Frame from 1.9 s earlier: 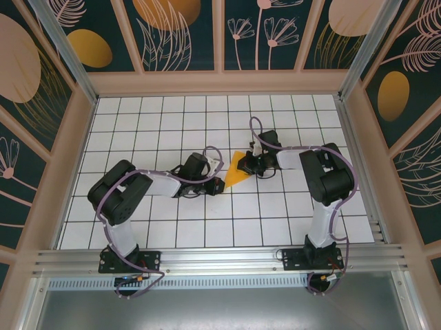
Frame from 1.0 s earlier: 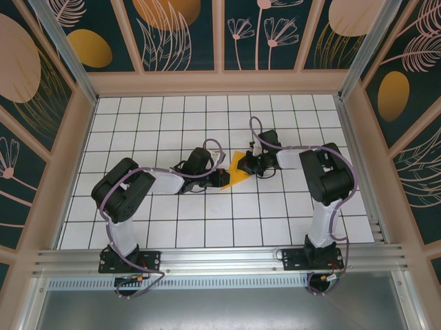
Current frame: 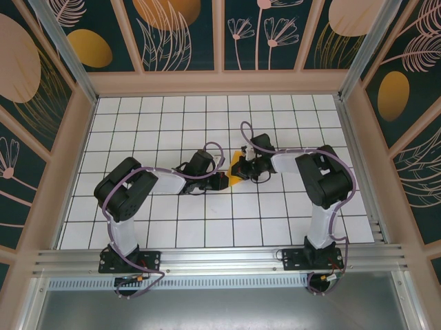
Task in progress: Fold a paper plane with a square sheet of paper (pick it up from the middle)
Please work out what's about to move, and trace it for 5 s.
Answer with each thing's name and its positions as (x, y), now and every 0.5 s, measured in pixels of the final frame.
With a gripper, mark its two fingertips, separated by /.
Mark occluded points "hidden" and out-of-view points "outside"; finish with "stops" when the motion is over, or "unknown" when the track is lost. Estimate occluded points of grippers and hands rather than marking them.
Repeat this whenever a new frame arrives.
orange paper sheet: (240, 167) (240, 167) (240, 167) (240, 167) (240, 167) (240, 167) (240, 167) (240, 167) (239, 167) (237, 166) (233, 150)
robot's left gripper: (228, 183)/(228, 183) (228, 183)/(228, 183) (228, 183)/(228, 183) (228, 182)/(229, 182) (233, 161)/(236, 161) (232, 165)/(232, 165) (230, 165)/(230, 165) (230, 165)/(230, 165) (229, 166)/(229, 166) (221, 161)/(227, 159) (207, 156)/(220, 150)
robot's right gripper: (231, 175)/(231, 175) (233, 174)/(233, 174) (250, 158)/(250, 158) (262, 149)/(264, 151) (246, 167)/(254, 173) (245, 165)/(251, 170) (243, 163)/(248, 167) (241, 162)/(245, 166) (238, 161)/(241, 164) (238, 164)/(238, 164) (236, 142)/(236, 142)

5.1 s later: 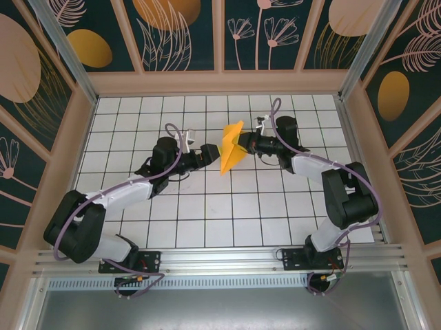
orange paper sheet: (232, 146) (227, 142) (210, 144) (193, 146) (193, 153) (196, 161) (200, 165) (205, 167) (210, 168) stops
robot's left gripper: (209, 157)/(221, 151) (220, 156)/(225, 150) (222, 151)/(223, 150) (201, 147)/(202, 147) (184, 159)/(184, 159) (200, 164)/(211, 163) (171, 149)/(189, 142) (156, 168)/(176, 157) (162, 166)/(181, 155) (174, 172)/(189, 161) (186, 176)/(197, 164)
robot's right gripper: (234, 141)/(234, 141) (228, 137)/(228, 137) (231, 140)/(232, 142) (251, 139)/(261, 147) (259, 146)/(272, 155) (258, 155)/(271, 163) (208, 168)/(218, 171) (194, 170)/(202, 171) (209, 179)/(216, 178) (212, 169)/(219, 169) (220, 173)/(226, 174)

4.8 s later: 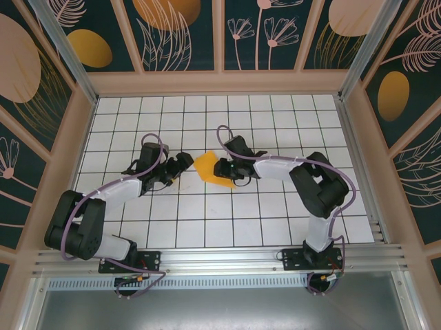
robot's left gripper: (180, 174)/(192, 162) (196, 181)/(206, 170) (203, 177)/(212, 167) (204, 178)/(213, 167) (204, 177)/(211, 168) (209, 175)/(211, 172) (211, 173)/(211, 172) (212, 170)/(212, 170) (212, 171)/(212, 170) (212, 170)/(212, 169) (209, 167)/(212, 162)
robot's right gripper: (217, 172)/(223, 173) (221, 171)/(227, 174) (222, 171)/(227, 173) (222, 170)/(227, 173) (222, 170)/(227, 173) (222, 170)/(228, 173) (226, 163)/(236, 161) (221, 178)/(230, 170) (217, 179)/(225, 170) (216, 175)/(221, 170) (217, 172)/(217, 172)

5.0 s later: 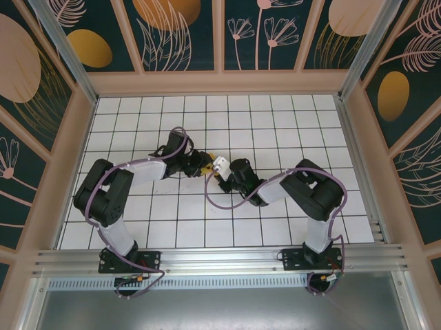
robot's left gripper: (209, 167)/(213, 163) (191, 157)/(195, 150) (189, 166)/(193, 159) (193, 164)/(196, 159) (204, 166)/(206, 163) (209, 166)/(211, 164) (213, 167)/(214, 166) (212, 169)/(213, 168) (212, 169)/(212, 168) (212, 169)/(212, 168) (212, 165)/(214, 162)

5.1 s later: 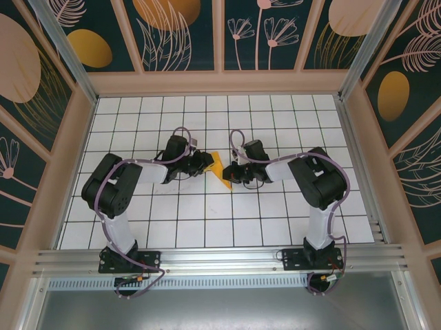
robot's left gripper: (213, 164)/(215, 161) (216, 171)/(218, 169) stops
robot's right gripper: (222, 177)/(222, 177) (222, 177)/(222, 177) (221, 177)/(223, 177) (224, 180)/(225, 181) (225, 183)/(226, 183) (228, 187)/(228, 187) (228, 188)/(230, 188) (230, 187)/(232, 187) (221, 180)/(223, 180) (223, 187)/(225, 187) (225, 188)/(226, 188)

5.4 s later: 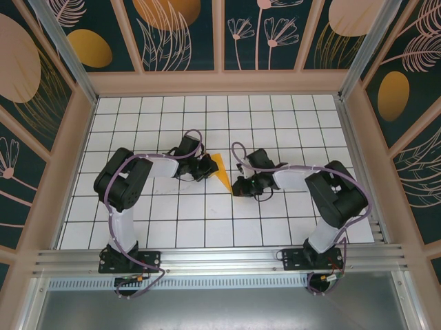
robot's left gripper: (216, 171)/(217, 171) (216, 171)/(217, 170) (216, 170)/(219, 168) (219, 170)/(220, 169) (219, 175)/(221, 174) (209, 165)/(211, 164) (207, 162)/(208, 162) (198, 153)/(199, 153) (204, 146)/(205, 146) (214, 166)/(215, 166) (214, 166)/(214, 166)
robot's right gripper: (233, 193)/(234, 193) (223, 178)/(224, 178) (224, 183)/(224, 183) (224, 183)/(224, 183) (224, 183)/(224, 183) (225, 184)/(225, 184) (225, 184)/(225, 184) (225, 184)/(225, 184) (226, 185)/(226, 185) (226, 185)/(226, 185) (230, 190)/(231, 190)

